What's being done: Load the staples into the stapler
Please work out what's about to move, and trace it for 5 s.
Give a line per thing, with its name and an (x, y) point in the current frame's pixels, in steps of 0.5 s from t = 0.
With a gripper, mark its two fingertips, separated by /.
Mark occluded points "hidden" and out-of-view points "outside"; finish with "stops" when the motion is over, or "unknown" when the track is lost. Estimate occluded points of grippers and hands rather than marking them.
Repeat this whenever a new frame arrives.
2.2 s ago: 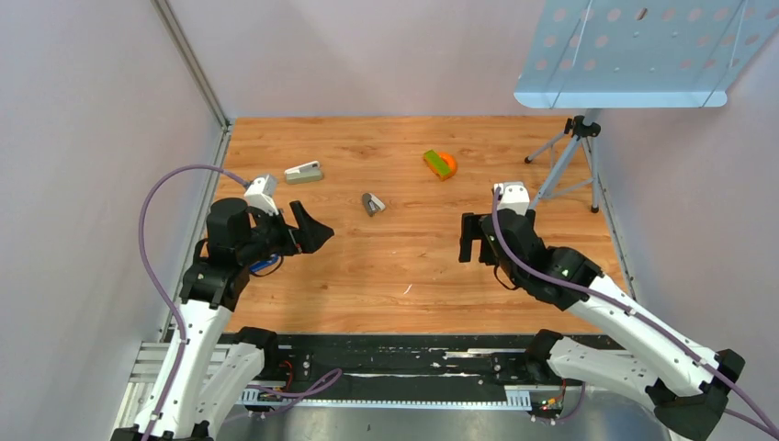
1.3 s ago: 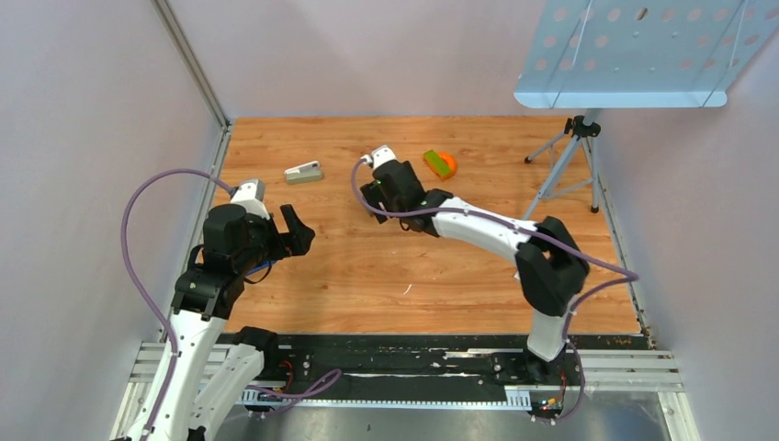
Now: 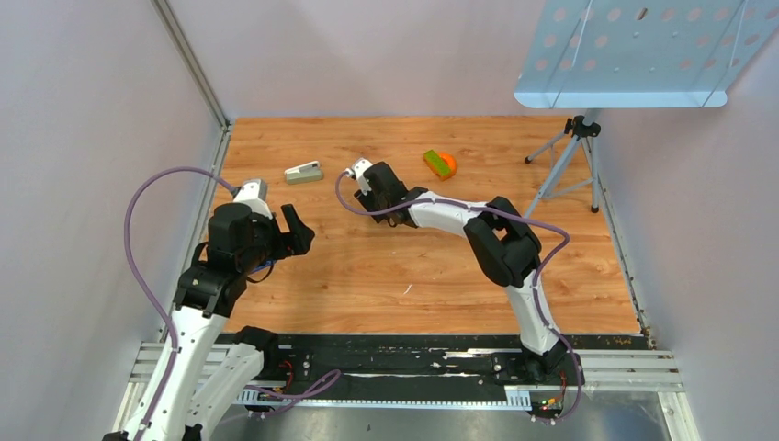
small grey stapler: hidden hidden (387, 236) (384, 242) (385, 244) (389, 247) (391, 249) (392, 248) (399, 231) stops
robot's left gripper: (281, 236)/(313, 231) (321, 253)/(341, 244) (358, 247)/(372, 235) (371, 240)/(381, 232) (377, 237)/(381, 234) (383, 240)/(385, 242) (386, 238)/(386, 241) (386, 240)/(385, 243) (384, 226)/(393, 232) (390, 230)/(398, 232) (399, 236)/(401, 236)
robot's right gripper: (373, 211)/(381, 203) (398, 241)/(406, 236) (387, 240)/(395, 234) (379, 246)/(387, 240) (381, 249)/(399, 232) (404, 256)/(412, 243) (397, 267)/(401, 256) (397, 260)/(398, 256) (402, 242)/(406, 238) stops

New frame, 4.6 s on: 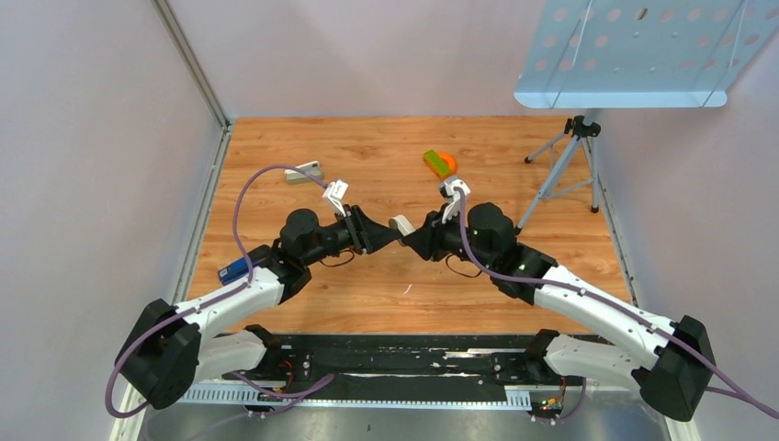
small grey stapler: (402, 229) (404, 234) (400, 241) (398, 243) (398, 239) (399, 234) (399, 230) hidden (441, 212) stops
robot's left gripper: (392, 231)/(399, 232) (400, 237)/(400, 237) (398, 247)/(398, 247) (389, 254)/(389, 254) (398, 243)/(398, 243) (399, 242)/(399, 242) (398, 242)/(398, 242) (366, 239)/(395, 239) (319, 240)/(351, 227) (309, 233)/(331, 212) (288, 193)/(303, 171)
robot's right gripper: (403, 238)/(408, 235) (403, 241)/(409, 237) (410, 239)/(415, 236) (406, 238)/(414, 232) (399, 240)/(416, 230) (392, 236)/(403, 230) (390, 230)/(398, 226) (419, 202)/(428, 201) (438, 207)/(446, 207) (434, 214)/(447, 213) (430, 214)/(456, 212)

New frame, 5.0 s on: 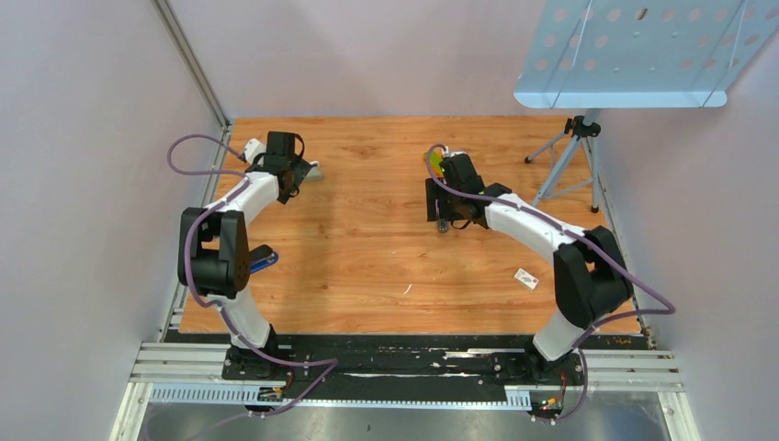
white and grey-green stapler: (303, 172) (306, 172) (310, 173) (314, 174) (342, 204) (359, 229) (357, 231) (356, 231) (377, 210) (385, 216) (386, 234)
robot's left gripper: (288, 192)/(302, 171) (297, 184)/(309, 166) (301, 183)/(309, 170) (310, 180)/(314, 175) (332, 214)/(336, 210) (345, 244)/(356, 238) (336, 252)/(348, 244) (336, 251)/(352, 241) (345, 214)/(361, 217) (378, 222)/(379, 249) (391, 232)/(385, 258)
robot's right gripper: (430, 214)/(456, 212) (427, 211)/(453, 209) (427, 212)/(453, 209) (430, 216)/(455, 213) (412, 230)/(434, 224) (380, 241)/(394, 235) (365, 237)/(375, 232) (371, 240)/(371, 240) (391, 217)/(392, 217) (398, 235)/(398, 235) (396, 247)/(396, 247)

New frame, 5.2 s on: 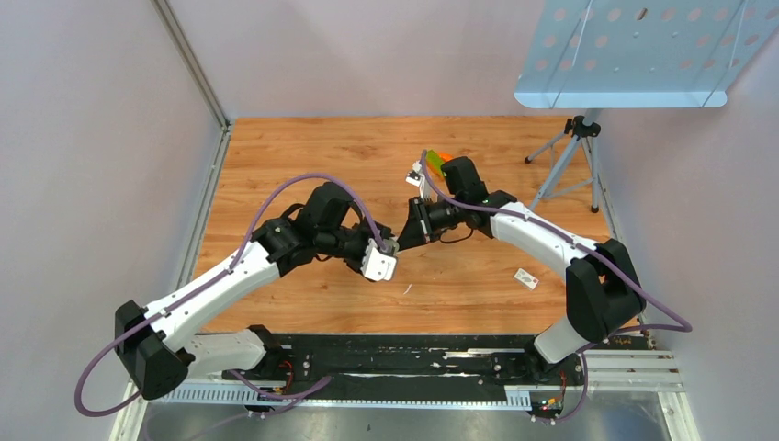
white and grey-green stapler: (387, 239) (385, 240) (383, 239) (382, 234) (381, 224) (383, 211) (389, 193) (392, 182) (394, 178) (397, 181) (394, 193)
robot's left gripper: (395, 238)/(387, 262) (398, 246)/(394, 256) (377, 233)/(374, 244) (359, 219)/(359, 230) (361, 199)/(362, 209) (358, 182)/(369, 207) (355, 177)/(373, 184) (374, 187)/(394, 188) (390, 192)/(404, 191) (400, 188)/(406, 187) (393, 196)/(399, 195)
robot's right gripper: (395, 248)/(395, 248) (395, 251)/(396, 250) (402, 253)/(402, 253) (407, 260)/(408, 260) (407, 262)/(407, 262) (395, 245)/(395, 245) (395, 228)/(395, 228) (395, 221)/(395, 221) (396, 218)/(396, 218) (398, 220)/(399, 220) (409, 235)/(432, 240)

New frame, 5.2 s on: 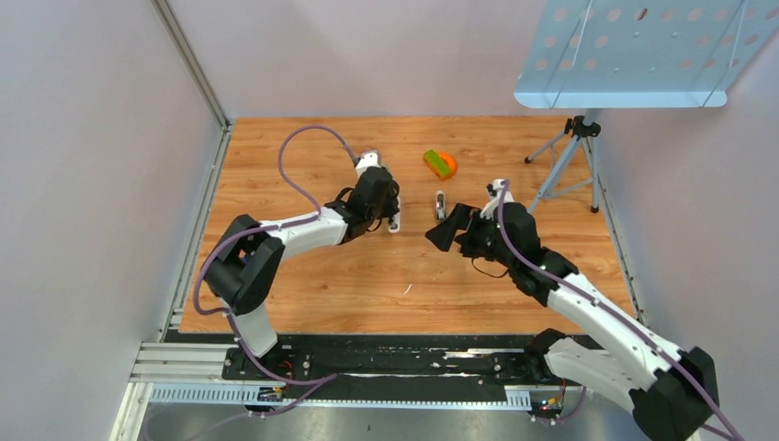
blue stapler: hidden (248, 264) (248, 264) (248, 264) (248, 264) (248, 264) (248, 264) (250, 264) (257, 260) (286, 246) (308, 243)
robot's left gripper: (390, 201)/(396, 200) (394, 196)/(400, 194) (392, 201)/(409, 197) (357, 187)/(383, 175) (257, 237)/(269, 210) (234, 273)/(237, 245) (244, 272)/(250, 248) (250, 266)/(255, 249) (256, 263)/(259, 254) (278, 241)/(283, 232) (304, 249)/(308, 242)
robot's right gripper: (427, 233)/(454, 238) (455, 240)/(485, 246) (458, 242)/(489, 247) (458, 242)/(489, 247) (457, 240)/(488, 244) (455, 239)/(486, 244) (456, 239)/(486, 243) (456, 240)/(486, 243) (456, 239)/(486, 243) (440, 243)/(465, 246) (377, 243)/(397, 242)

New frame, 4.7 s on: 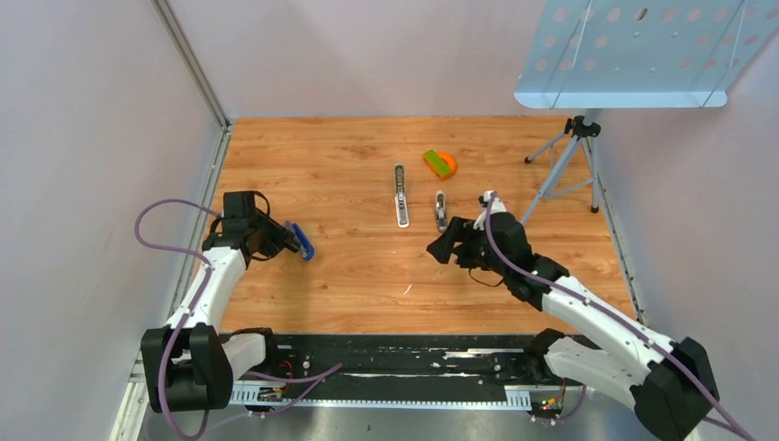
blue stapler: (298, 240) (313, 245) (313, 245) (314, 245) (319, 244) (325, 241) (331, 235) (343, 228) (348, 229) (339, 233) (317, 233)
robot's left gripper: (287, 241)/(292, 233) (307, 252)/(312, 245) (311, 254)/(315, 247) (311, 254)/(316, 247) (312, 256)/(317, 248) (322, 251)/(332, 236) (330, 251)/(333, 244) (333, 240)/(337, 234) (314, 227)/(319, 221) (314, 221)/(319, 214) (304, 221)/(310, 215)
robot's right gripper: (428, 247)/(452, 249) (355, 245)/(374, 243) (334, 259)/(347, 257) (327, 265)/(336, 264) (331, 263)/(332, 263) (337, 250)/(337, 250) (342, 252)/(343, 252) (357, 246)/(358, 246) (368, 254)/(368, 254) (364, 264)/(364, 263) (361, 293)/(361, 293)

